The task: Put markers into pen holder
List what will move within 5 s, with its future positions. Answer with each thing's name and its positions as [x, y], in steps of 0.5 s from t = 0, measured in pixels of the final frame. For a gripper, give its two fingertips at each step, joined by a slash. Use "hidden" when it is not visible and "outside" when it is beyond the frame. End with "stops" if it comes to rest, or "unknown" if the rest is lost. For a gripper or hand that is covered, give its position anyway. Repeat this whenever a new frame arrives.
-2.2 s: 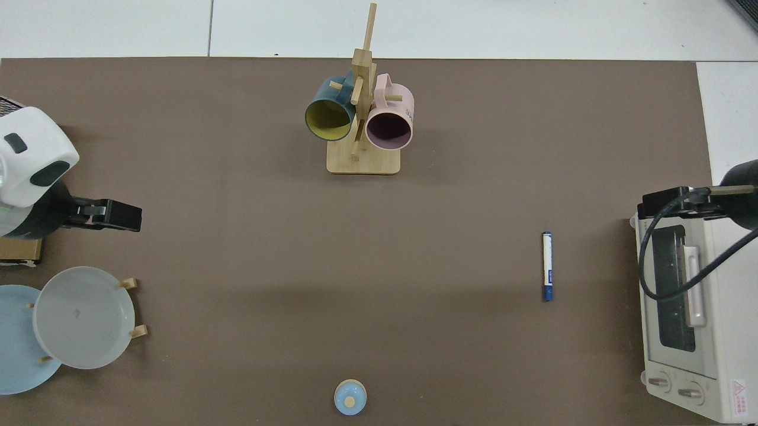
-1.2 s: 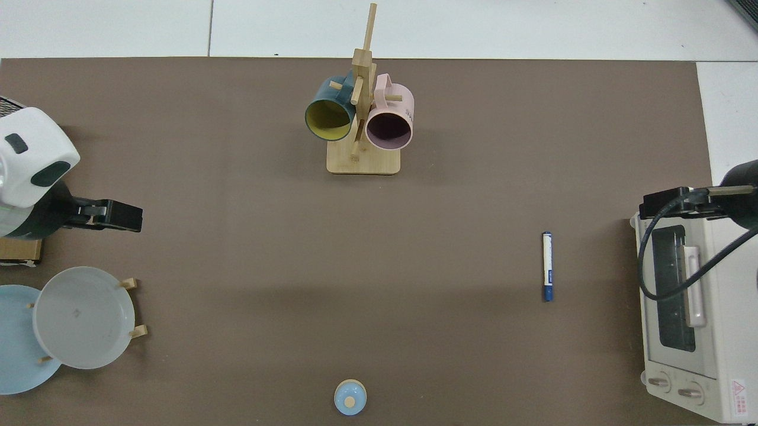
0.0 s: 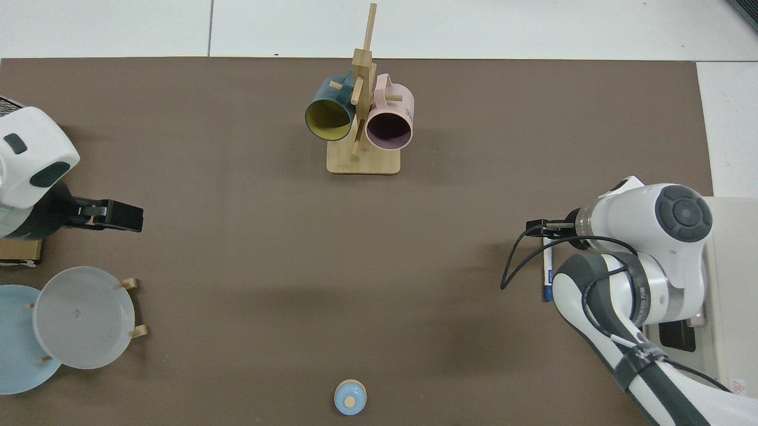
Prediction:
white marker with blue cap: [547, 266] [547, 266] [545, 266] [534, 263] [511, 257] [452, 247] [385, 258] [361, 263] [357, 264] [349, 260] [274, 249]
robot's left gripper: [128, 223]/[62, 220] [157, 234]/[92, 221] [178, 261]/[132, 222] [206, 268]/[188, 210] [224, 271]/[221, 209] [250, 276]/[248, 214] [279, 279]/[278, 217] [321, 286]/[317, 228] [338, 270]/[337, 258] [331, 269]/[330, 258] [253, 259]/[250, 249]
robot's right gripper: [569, 236]/[527, 233] [559, 243]/[518, 239] [549, 244]/[524, 241] [543, 244]/[535, 242] [523, 239]/[517, 233] [478, 236]/[474, 227] [408, 253]/[405, 243] [388, 263]/[386, 253] [386, 262]/[384, 252] [389, 271]/[381, 248] [491, 257]/[453, 213]

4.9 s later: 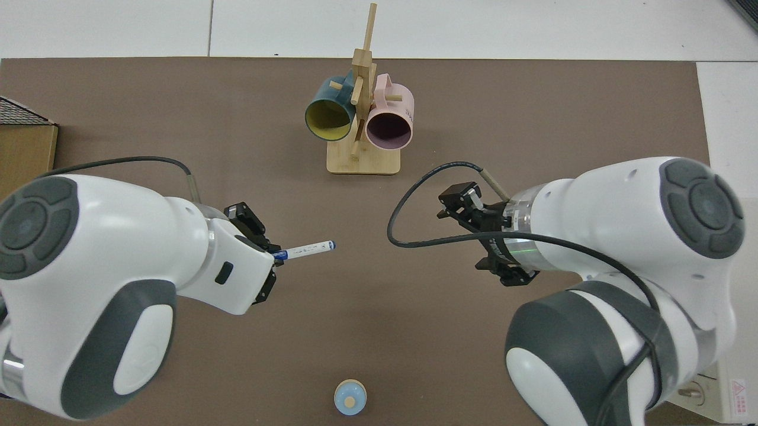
white marker with blue cap: [293, 252] [190, 236] [73, 249] [1, 247] hidden hidden hidden hidden hidden hidden hidden
robot's left gripper: [274, 262]/[272, 251] [167, 250]/[161, 242] [38, 270]/[30, 263] outside outside outside outside outside outside outside [90, 211]/[51, 179]
robot's right gripper: [468, 264]/[435, 217] [599, 238]/[544, 216] [724, 213]/[659, 219] [712, 211]/[649, 217] [713, 213]/[650, 219] [713, 214]/[650, 220] stops

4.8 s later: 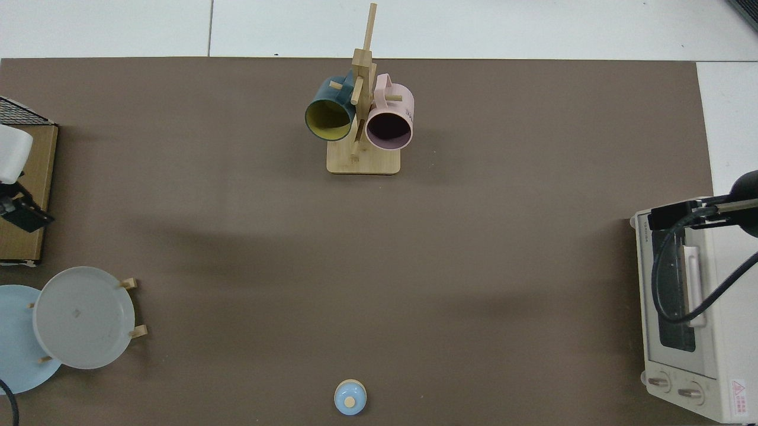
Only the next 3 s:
robot's left gripper: [36, 219]/[8, 177] [158, 196]/[107, 177] [153, 179]/[91, 170] [134, 184]/[66, 176] [113, 201]/[41, 197] [90, 221]/[20, 223] [78, 212]/[9, 216]

